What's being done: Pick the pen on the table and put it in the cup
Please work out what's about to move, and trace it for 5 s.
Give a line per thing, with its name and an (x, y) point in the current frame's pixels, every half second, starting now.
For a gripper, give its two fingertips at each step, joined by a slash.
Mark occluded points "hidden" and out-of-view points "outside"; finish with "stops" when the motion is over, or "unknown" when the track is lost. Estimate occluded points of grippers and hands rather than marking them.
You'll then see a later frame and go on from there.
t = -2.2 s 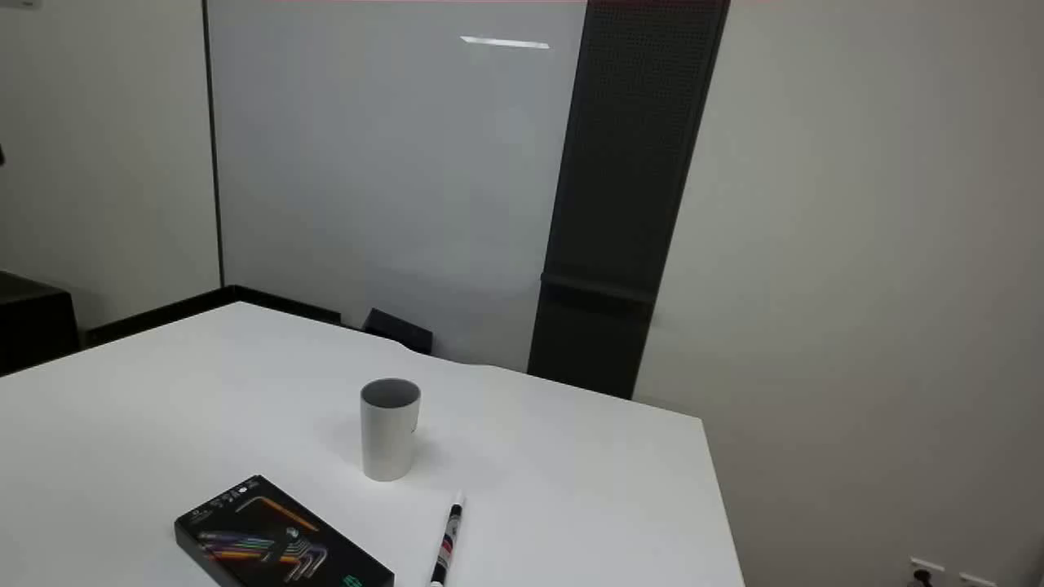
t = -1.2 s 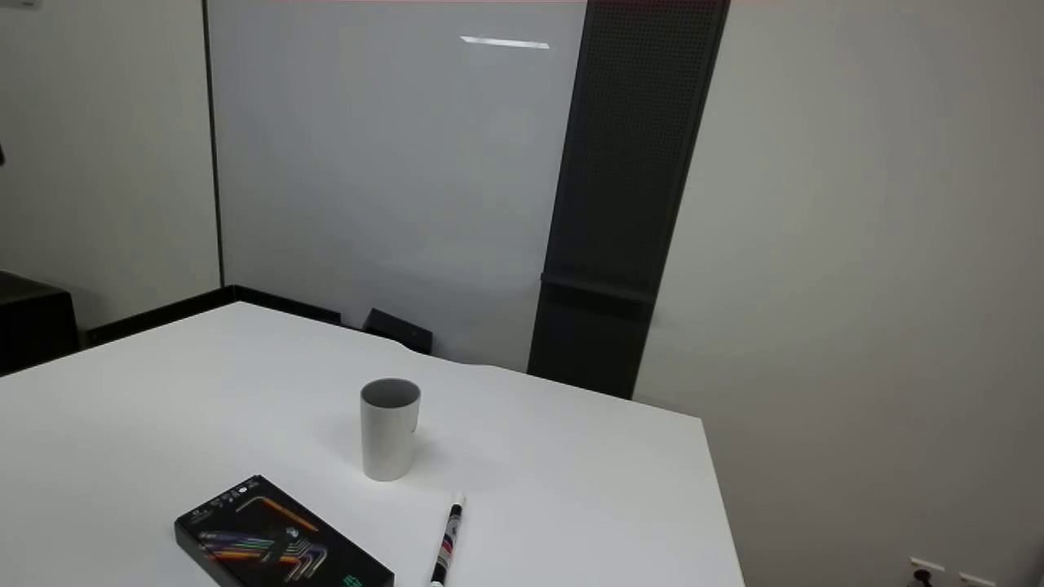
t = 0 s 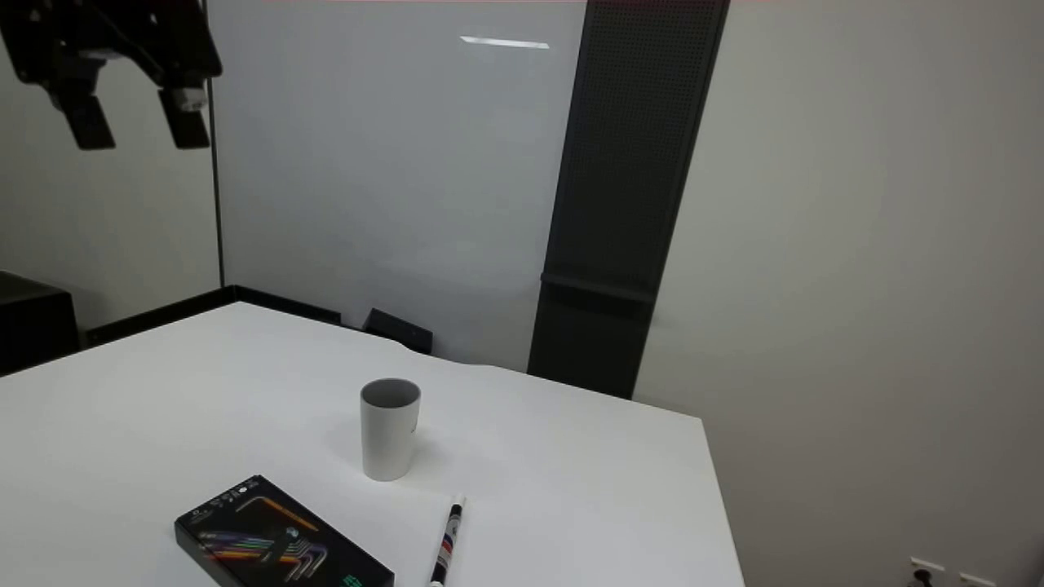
gripper: (189, 145)/(98, 145) (253, 162)/(164, 159) (262, 153)/(173, 152) (360, 186)/(274, 182) (458, 290)/(374, 274) (482, 372)/(403, 348) (505, 431)/(429, 407) (511, 437)/(440, 416) (512, 438)/(440, 417) (493, 456)/(422, 440) (500, 501)/(427, 490)

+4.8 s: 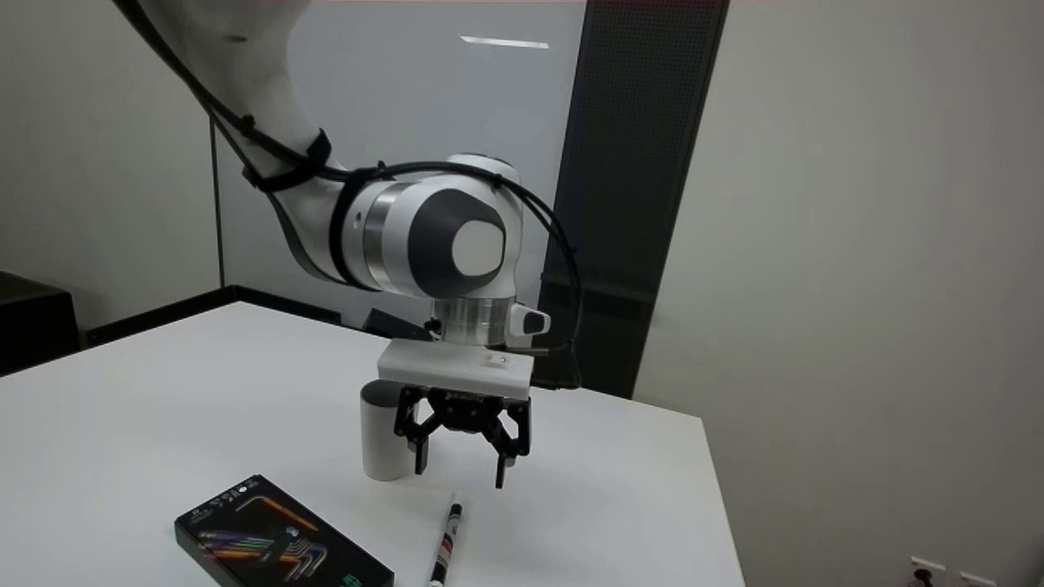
black and white marker pen: (447, 543) (447, 543) (447, 543) (447, 543) (447, 543) (488, 540) (493, 480) (494, 416) (490, 358) (448, 340) (409, 327)
gripper: (499, 480)/(426, 468) (500, 522)/(428, 510) (488, 551)/(415, 540) (478, 551)/(407, 543) (476, 567)/(422, 559) (501, 568)/(479, 561) (529, 509)/(511, 500) (522, 395)/(510, 386) (470, 357)/(463, 346) (425, 339)/(425, 326) (388, 308)/(391, 296)

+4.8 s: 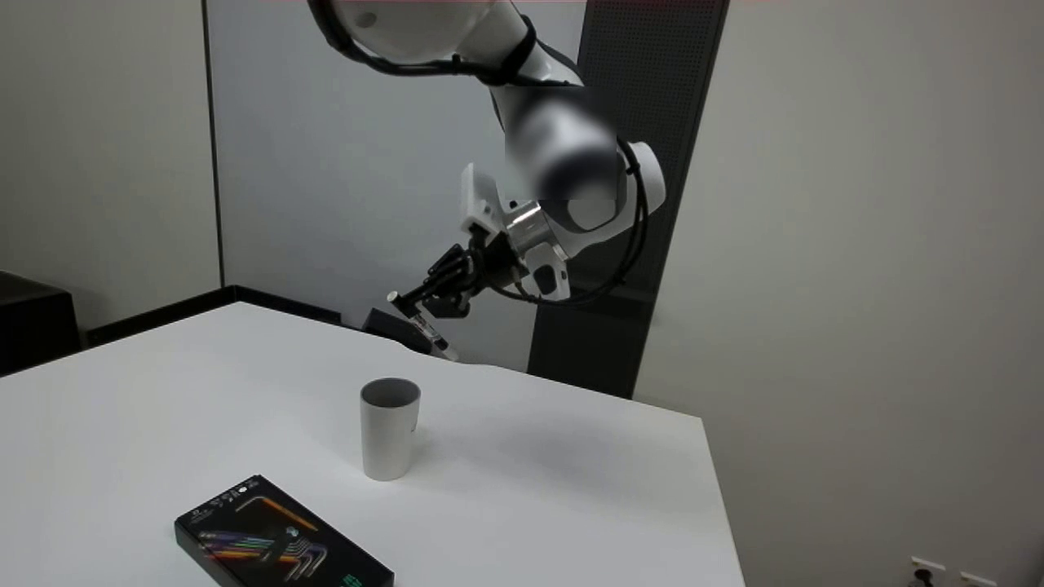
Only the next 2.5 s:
black and white marker pen: (424, 328) (387, 326) (374, 347) (375, 391) (382, 422) (383, 426)
gripper: (405, 317)/(407, 304) (368, 310)/(372, 298) (356, 332)/(360, 321) (352, 364)/(357, 352) (380, 363)/(379, 332) (442, 329)/(408, 299)

